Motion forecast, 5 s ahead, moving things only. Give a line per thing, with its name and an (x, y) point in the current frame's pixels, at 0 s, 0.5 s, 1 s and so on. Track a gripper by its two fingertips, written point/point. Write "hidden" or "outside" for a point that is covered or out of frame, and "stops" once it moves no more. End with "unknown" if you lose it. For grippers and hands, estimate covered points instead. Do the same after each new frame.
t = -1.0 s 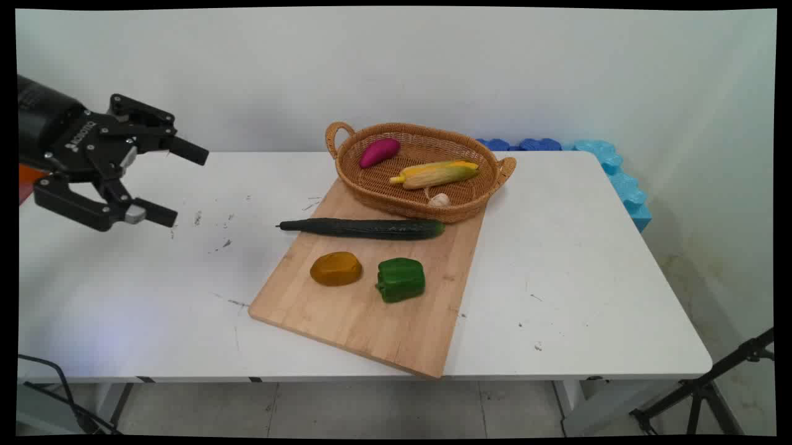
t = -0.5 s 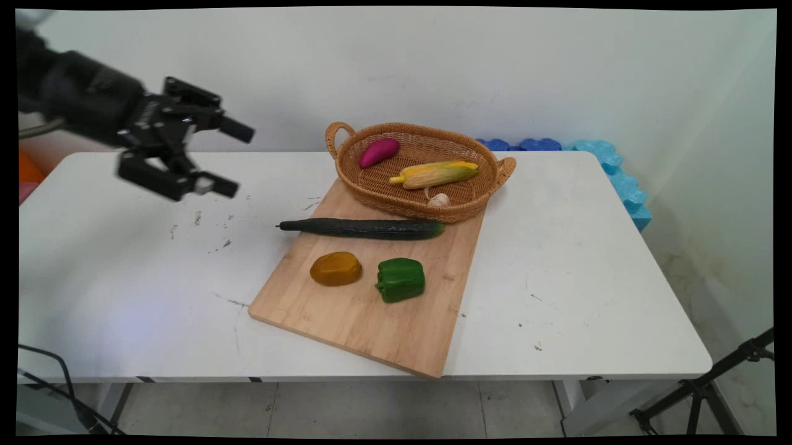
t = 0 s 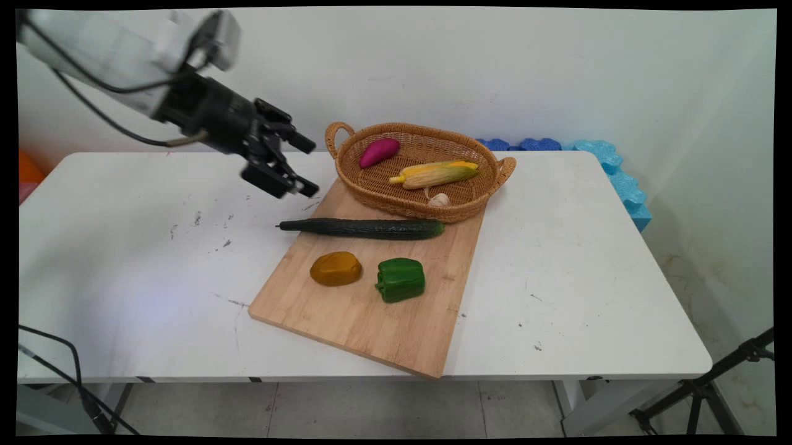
long dark green cucumber: (363, 229) (363, 229) (363, 229) (363, 230) (362, 231) (360, 231) (361, 200) (366, 160) (377, 116) (384, 108) (390, 122)
black two-finger gripper: (312, 147)/(314, 190) (337, 181)/(338, 218) (349, 203)/(353, 235) (355, 218)/(358, 244) (356, 225)/(357, 245) (356, 225)/(356, 242) (354, 197)/(354, 213) (358, 158)/(358, 174) (371, 118)/(369, 131) (382, 110)/(381, 122) (389, 122)/(387, 133)

